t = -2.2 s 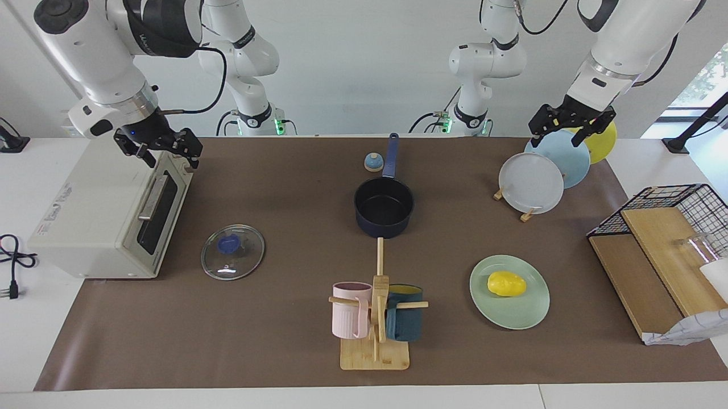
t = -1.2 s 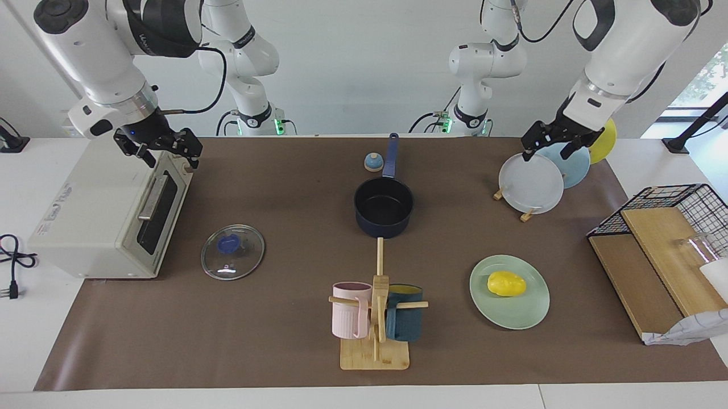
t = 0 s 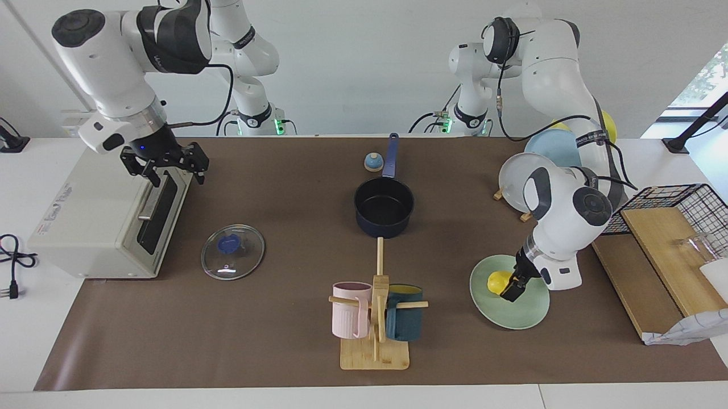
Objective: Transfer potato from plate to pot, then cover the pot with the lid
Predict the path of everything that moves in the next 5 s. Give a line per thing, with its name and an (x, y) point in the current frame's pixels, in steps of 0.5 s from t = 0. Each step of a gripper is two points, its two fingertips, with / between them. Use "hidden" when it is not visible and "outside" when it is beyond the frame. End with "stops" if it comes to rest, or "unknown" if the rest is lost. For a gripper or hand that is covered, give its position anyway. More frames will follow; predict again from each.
yellow potato: (506, 283) (507, 282) (510, 277) (464, 225) (395, 207) (390, 198) (390, 201) (389, 204) (383, 210) stops
glass lid with blue knob: (233, 251) (233, 251) (233, 251) (233, 251) (233, 251) (231, 251) (230, 245) (244, 235) (256, 232) (278, 226) (329, 211)
robot's left gripper: (505, 296)/(517, 270) (503, 295)/(513, 272) (505, 289)/(515, 270) (457, 237)/(472, 221) (383, 214)/(401, 204) (376, 203)/(394, 194) (378, 208)/(396, 201) (375, 210)/(394, 204) (371, 209)/(397, 201) (397, 207)/(426, 199) (494, 193)/(527, 188)
robot's right gripper: (167, 195)/(207, 192) (204, 245)/(240, 240) (210, 247)/(244, 242) (213, 250)/(245, 244) (213, 249)/(245, 243) (218, 250)/(240, 245) (222, 243)/(243, 238) (236, 231)/(258, 226) (248, 229)/(270, 224) (267, 224)/(289, 220) (316, 210)/(337, 207)

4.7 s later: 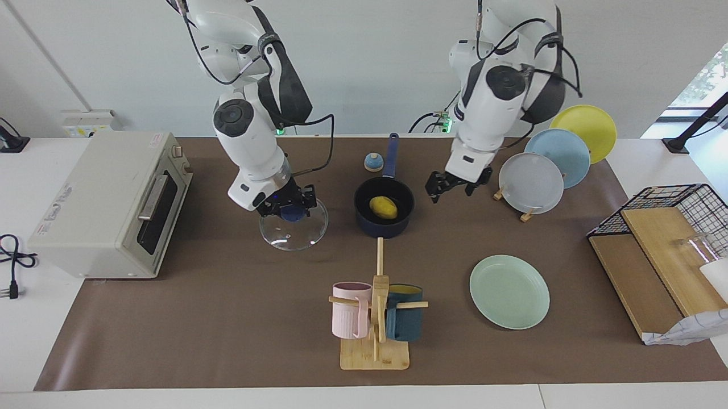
glass lid with blue knob: (293, 222) (356, 202) (384, 193) stops
robot's left gripper: (437, 201)/(468, 194) (519, 182)/(553, 180) (528, 171)/(563, 169) (535, 161)/(571, 159) (531, 163)/(567, 161) stops
robot's right gripper: (286, 219)/(307, 215) (350, 197)/(371, 195) (378, 189)/(398, 186) (375, 194)/(395, 191) (374, 195)/(394, 193) (376, 196)/(396, 195) (377, 198)/(396, 196) (377, 198)/(397, 197) (368, 199)/(399, 198) (311, 205)/(347, 204) (196, 178)/(237, 176)

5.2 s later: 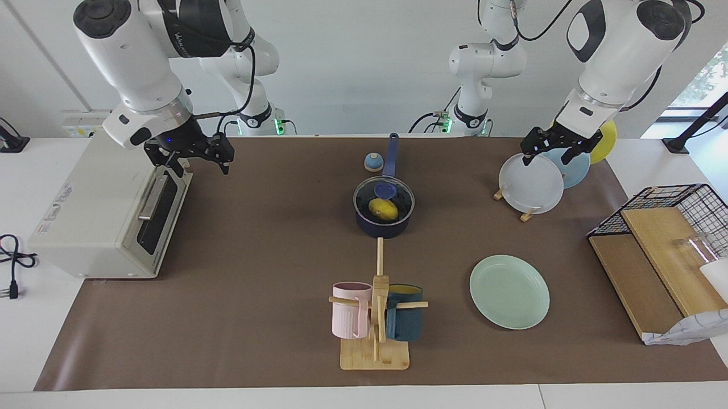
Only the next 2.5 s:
robot's right gripper: (177, 174)/(219, 171) (170, 168)/(211, 167) (169, 167)/(208, 167) (155, 166)/(194, 167) (156, 156)/(194, 157) (153, 156)/(193, 158)

